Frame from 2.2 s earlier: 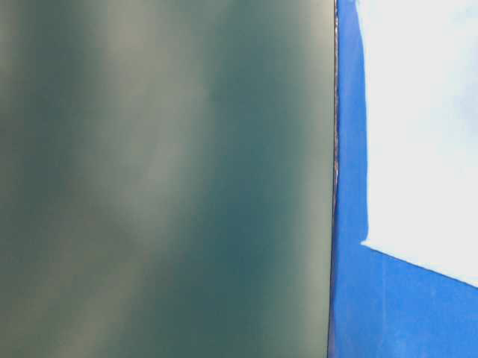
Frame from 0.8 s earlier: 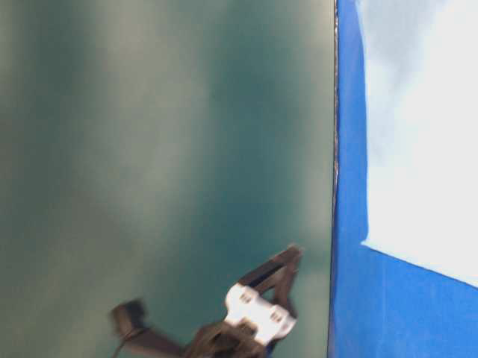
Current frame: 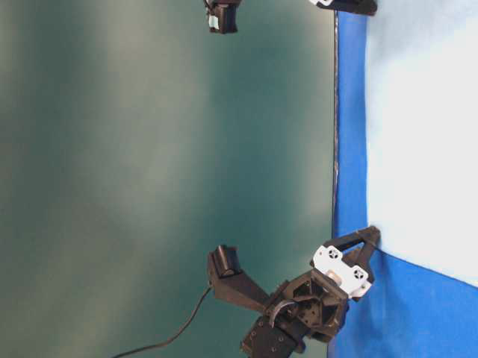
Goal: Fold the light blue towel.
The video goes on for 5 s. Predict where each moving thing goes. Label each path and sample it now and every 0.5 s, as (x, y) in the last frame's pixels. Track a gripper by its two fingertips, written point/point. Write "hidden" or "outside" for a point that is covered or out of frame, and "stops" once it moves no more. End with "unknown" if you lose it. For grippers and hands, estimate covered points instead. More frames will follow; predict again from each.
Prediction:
light blue towel: (424, 131) (419, 132) (407, 131) (416, 132) (435, 136) (445, 138) stops
robot's left gripper: (347, 242)/(365, 218) (368, 240)/(371, 238) (313, 231)/(317, 229) (334, 234)/(338, 232) (410, 256)/(417, 258) (461, 269)/(471, 274) (447, 257)/outside (382, 239)/(433, 266) (362, 230)/(402, 238) (394, 237)/(435, 242) (419, 249)/(426, 250)
robot's right gripper: (371, 20)/(356, 6) (366, 16)/(359, 9) (323, 16)/(318, 9) outside outside outside outside outside outside outside outside

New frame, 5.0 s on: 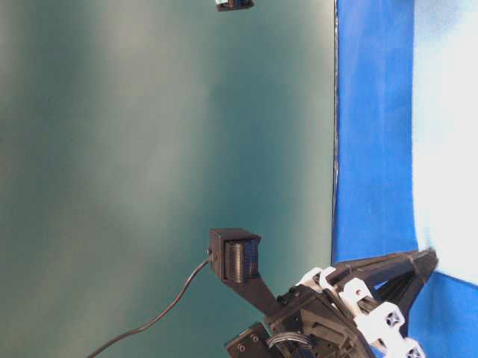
light blue towel: (447, 139) (401, 134) (356, 131) (330, 127) (328, 126) (325, 160) (329, 136) (354, 22) (387, 31) (414, 110) (413, 119)
robot's left gripper: (419, 249)/(427, 251) (365, 240)/(371, 242) (255, 239)/(260, 240) (242, 238)/(246, 240) (220, 189)/(224, 193) (217, 153)/(222, 157) (219, 130)/(224, 132) outside outside (440, 141)/(450, 141) (429, 153)/(445, 154)
robot's right gripper: outside outside outside outside (222, 54)/(218, 49) (206, 164)/(202, 156) (210, 169)/(205, 161) (232, 76)/(226, 70) (277, 87)/(270, 81) (287, 166)/(281, 160) (288, 170)/(281, 163)

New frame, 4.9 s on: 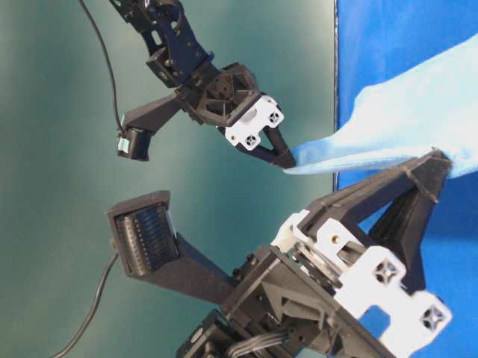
light blue towel: (413, 117) (413, 129) (420, 145) (420, 145) (420, 145) (420, 145) (420, 142) (420, 139) (416, 140) (404, 147) (405, 148)
robot's left gripper: (433, 153)/(443, 154) (382, 166)/(447, 181) (301, 242)/(338, 271) (221, 296)/(234, 302) (220, 298)/(231, 303) (252, 245)/(267, 232) (324, 219)/(344, 198) (341, 208)/(350, 198) (335, 196)/(339, 193) (294, 196)/(297, 193) (298, 200)/(301, 198)
robot's right gripper: (288, 170)/(281, 163) (296, 171)/(277, 152) (256, 137)/(239, 120) (228, 47)/(226, 43) (233, 40)/(232, 36) (280, 89)/(269, 72) (356, 115)/(337, 95) (369, 110)/(357, 97) (368, 97)/(361, 88) (333, 100)/(326, 91) (321, 101)/(313, 93)

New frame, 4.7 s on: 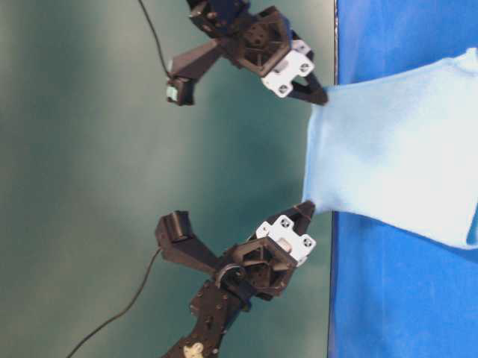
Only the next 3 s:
light blue towel: (401, 148) (407, 148) (421, 147) (431, 148) stops
robot's left gripper: (297, 199)/(301, 196) (310, 204)/(314, 202) (379, 226)/(386, 227) (419, 225)/(428, 227) (385, 214)/(433, 225) (273, 256)/(299, 273) outside
robot's right gripper: (327, 102)/(320, 93) (330, 93)/(320, 86) (370, 83)/(359, 78) (408, 81)/(394, 76) (419, 100)/(386, 88) (262, 78)/(251, 72) outside

